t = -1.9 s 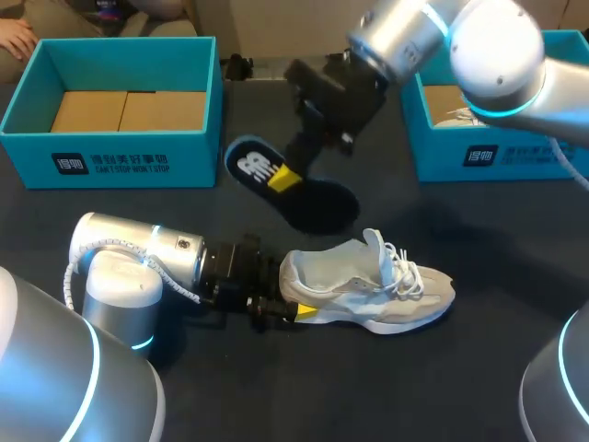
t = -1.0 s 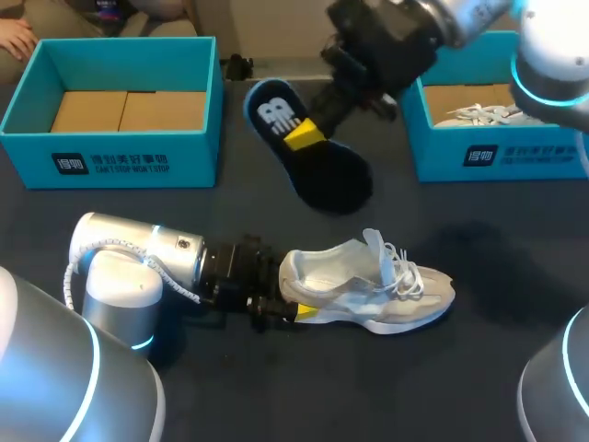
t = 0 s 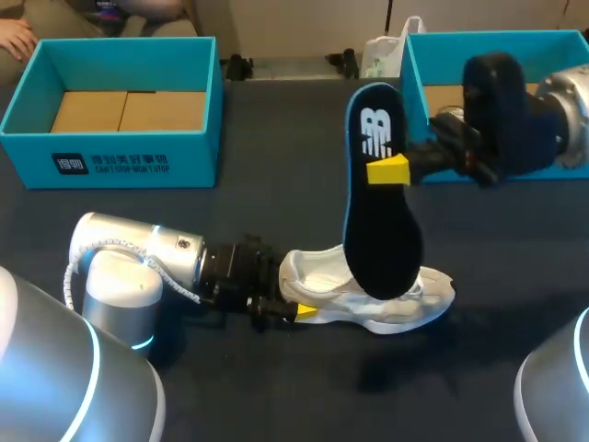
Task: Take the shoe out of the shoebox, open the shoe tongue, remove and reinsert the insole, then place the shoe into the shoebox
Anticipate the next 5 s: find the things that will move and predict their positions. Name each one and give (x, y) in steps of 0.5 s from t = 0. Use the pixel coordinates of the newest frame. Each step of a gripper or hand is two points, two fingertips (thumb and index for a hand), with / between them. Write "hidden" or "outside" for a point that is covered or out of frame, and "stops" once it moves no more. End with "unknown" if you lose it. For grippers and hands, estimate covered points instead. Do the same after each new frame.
black and blue insole: (381, 195) (387, 205) (397, 207) stops
robot's left gripper: (319, 275)/(317, 310) (319, 275)/(317, 310) (319, 275)/(317, 310) (312, 271)/(309, 309) (291, 260)/(287, 301) (287, 258)/(284, 300) (288, 255)/(280, 298) (295, 249)/(288, 290) (297, 244)/(296, 287) (307, 240)/(306, 282) (333, 224)/(332, 266)
robot's right gripper: (367, 176)/(367, 175) (374, 184)/(374, 183) (383, 186)/(383, 185) stops

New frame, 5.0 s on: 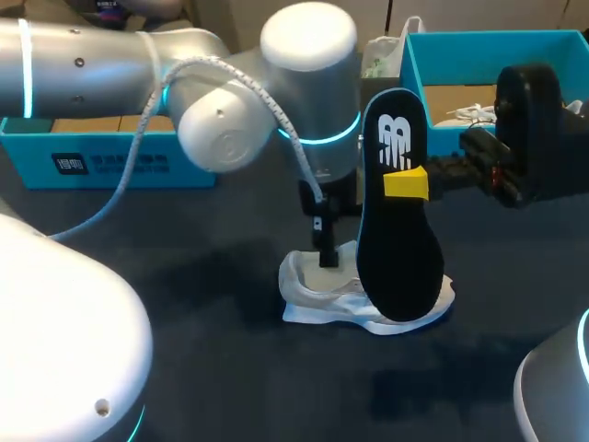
white sneaker: (365, 288) (365, 288) (365, 288) (367, 287) (364, 284) (347, 283) (314, 293) (315, 301) (329, 306) stops
hand on the left: (33, 29)/(38, 43) (33, 29)/(38, 43) (33, 29)/(38, 43) (33, 29)/(38, 43) (33, 29)/(38, 43) (33, 29)/(38, 43) (33, 29)/(38, 43) (33, 29)/(38, 43) (35, 36)/(32, 53) (43, 36)/(37, 52) (51, 37)/(42, 50)
robot's left gripper: (333, 224)/(332, 266) (344, 236)/(345, 267) (338, 256)/(339, 273) (346, 259)/(346, 261) (352, 247)/(350, 250) (343, 241)/(341, 243) (331, 253)/(328, 254) (330, 266)/(327, 267) (346, 274)/(343, 275) (366, 272)/(351, 275) (387, 227)/(340, 244)

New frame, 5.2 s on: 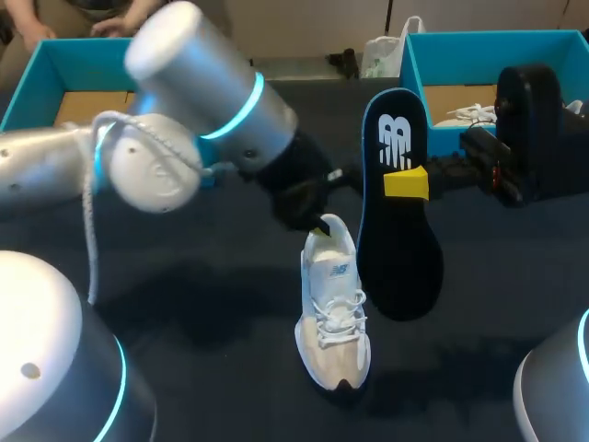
black and blue insole: (399, 208) (399, 208) (399, 208) (402, 200) (410, 178) (412, 158) (403, 145) (393, 143) (382, 141) (366, 152) (362, 156)
hand on the left: (54, 37)/(44, 50) (48, 35)/(37, 47) (41, 34)/(30, 43) (36, 35)/(25, 43) (36, 38)/(23, 45) (33, 37)/(19, 44) (29, 35)/(14, 42) (24, 42)/(12, 49) (20, 49)/(10, 56) (15, 47)/(6, 54) (15, 46)/(5, 52)
hand on the right: (94, 28)/(96, 38) (96, 18)/(100, 26) (98, 8)/(104, 14) (95, 3)/(102, 8) (83, 7)/(89, 14) (100, 11)/(104, 21) (131, 16)/(136, 30) (123, 25)/(128, 38) (115, 34)/(120, 45) (106, 36)/(113, 46) (108, 36)/(115, 46)
robot's left gripper: (378, 213)/(332, 233) (360, 184)/(323, 211) (352, 160)/(327, 192) (340, 129)/(331, 167) (330, 126)/(325, 164) (327, 124)/(323, 163) (327, 124)/(323, 162) (327, 124)/(322, 162) (327, 124)/(322, 162) (340, 119)/(335, 160) (353, 128)/(349, 154)
robot's right gripper: (384, 188)/(384, 187) (384, 187)/(384, 187) (384, 187)/(384, 187) (386, 187)/(385, 186) (411, 143)/(411, 142) (402, 121)/(402, 122) (389, 105)/(389, 105) (378, 98)/(378, 99) (371, 97)/(370, 98) (354, 111)/(354, 112) (353, 112)/(353, 114)

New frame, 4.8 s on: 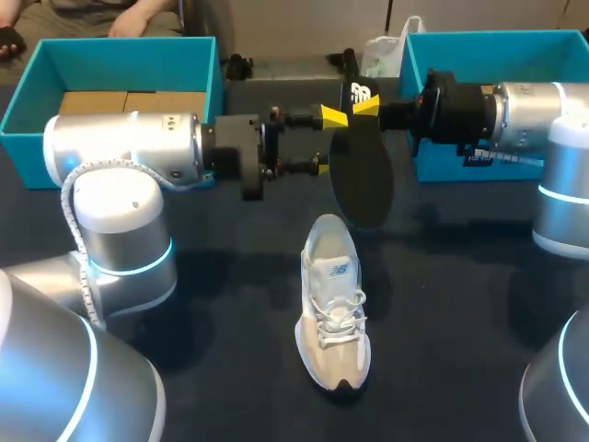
black and blue insole: (362, 157) (363, 156) (366, 149) (363, 144) (317, 143) (304, 130) (301, 109) (299, 111) (294, 130) (306, 147) (314, 159)
robot's left gripper: (346, 122)/(341, 158) (360, 131)/(358, 146) (362, 136)/(361, 140) (357, 135)/(357, 138) (314, 135)/(314, 138) (303, 131)/(303, 134) (299, 115)/(299, 118) (294, 118)/(294, 120) (294, 128)/(294, 128) (304, 136)/(304, 135) (310, 144)/(310, 141)
robot's right gripper: (353, 112)/(353, 114) (353, 113)/(353, 114) (353, 113)/(353, 114) (358, 105)/(357, 116) (380, 100)/(373, 144) (382, 99)/(374, 145) (382, 99)/(375, 145) (382, 100)/(375, 145) (382, 100)/(375, 145) (382, 100)/(375, 145) (379, 92)/(389, 135)

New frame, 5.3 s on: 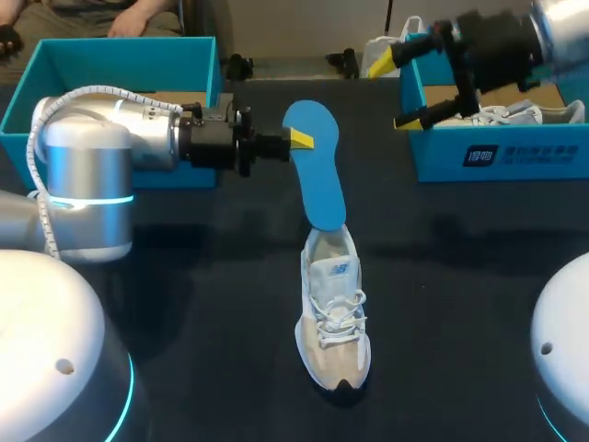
black and blue insole: (316, 163) (316, 163) (316, 163) (316, 163) (316, 163) (316, 163) (316, 163) (316, 163) (308, 154) (291, 136) (281, 127)
robot's left gripper: (312, 146)/(312, 144) (312, 146)/(313, 144) (312, 146)/(312, 144) (312, 146)/(312, 144) (312, 146)/(312, 144) (312, 146)/(312, 144) (312, 146)/(313, 144) (312, 146)/(313, 144) (309, 140)/(310, 138) (283, 131)/(283, 130) (281, 122)/(281, 123)
robot's right gripper: (370, 78)/(393, 122) (337, 63)/(381, 104) (303, 72)/(362, 98) (282, 95)/(346, 106) (297, 85)/(359, 99) (326, 83)/(382, 110) (337, 83)/(378, 123) (342, 90)/(369, 137) (345, 107)/(359, 156) (348, 112)/(353, 162) (350, 115)/(354, 165)

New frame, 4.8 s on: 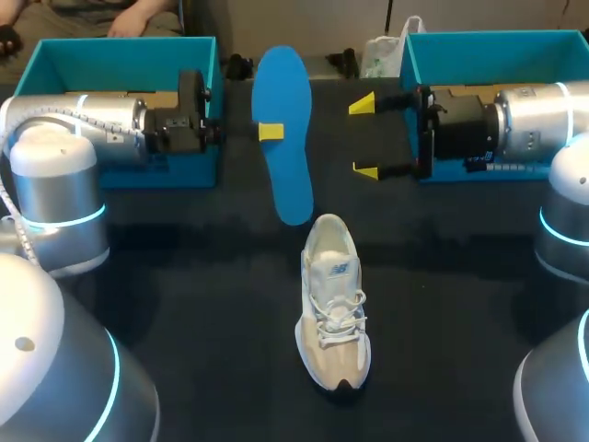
black and blue insole: (283, 131) (278, 121) (274, 115) (278, 126) (287, 143) (291, 142) (299, 139) (310, 137) (316, 136) (319, 135) (322, 136)
robot's left gripper: (283, 131)/(283, 131) (274, 124)/(274, 126) (274, 127)/(274, 130) (280, 134)/(280, 137) (285, 139)/(285, 142) (286, 131)/(287, 134) (296, 130)/(296, 132) (307, 129)/(307, 131) (312, 128)/(312, 130) stops
robot's right gripper: (349, 115)/(353, 165) (349, 114)/(353, 164) (349, 114)/(353, 164) (349, 114)/(353, 164) (349, 113)/(354, 161) (345, 108)/(349, 153) (333, 119)/(340, 158) (321, 136)/(328, 163) (313, 145)/(317, 158) (312, 149)/(314, 156) (314, 151)/(314, 153)

